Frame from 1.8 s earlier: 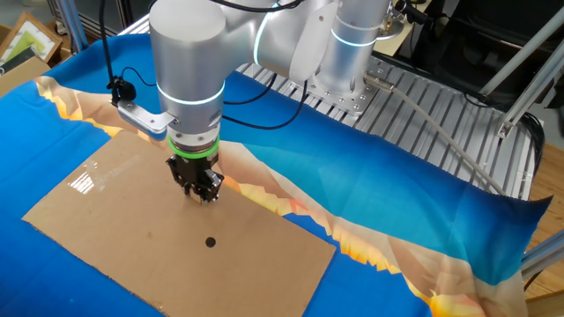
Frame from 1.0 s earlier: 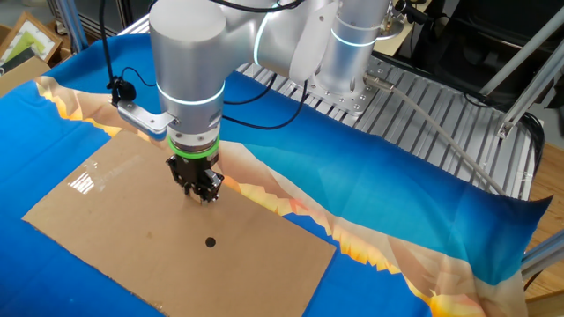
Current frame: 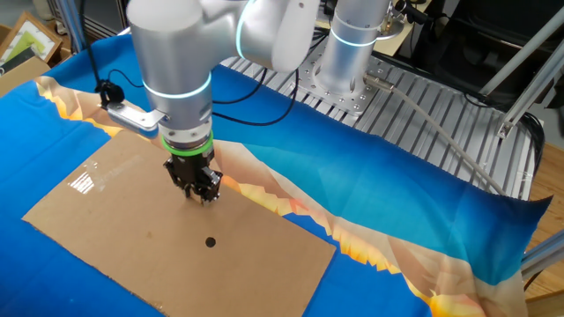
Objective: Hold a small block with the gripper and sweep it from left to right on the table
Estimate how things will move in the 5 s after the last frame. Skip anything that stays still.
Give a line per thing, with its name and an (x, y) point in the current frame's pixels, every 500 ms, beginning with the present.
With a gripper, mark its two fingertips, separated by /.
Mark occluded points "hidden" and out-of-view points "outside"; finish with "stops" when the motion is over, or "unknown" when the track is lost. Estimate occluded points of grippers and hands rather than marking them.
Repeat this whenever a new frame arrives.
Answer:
small wooden block: (196, 196) (196, 196) (197, 197) (209, 202) (222, 206) (230, 208) stops
gripper: (198, 211)/(183, 204) (198, 210)/(184, 202) (197, 210)/(187, 205) (209, 215)/(200, 209) (227, 222)/(218, 215) (229, 222)/(220, 215) (228, 222)/(220, 215) (228, 222)/(220, 215) (229, 222)/(220, 215) (231, 223)/(221, 214) (233, 226)/(214, 206)

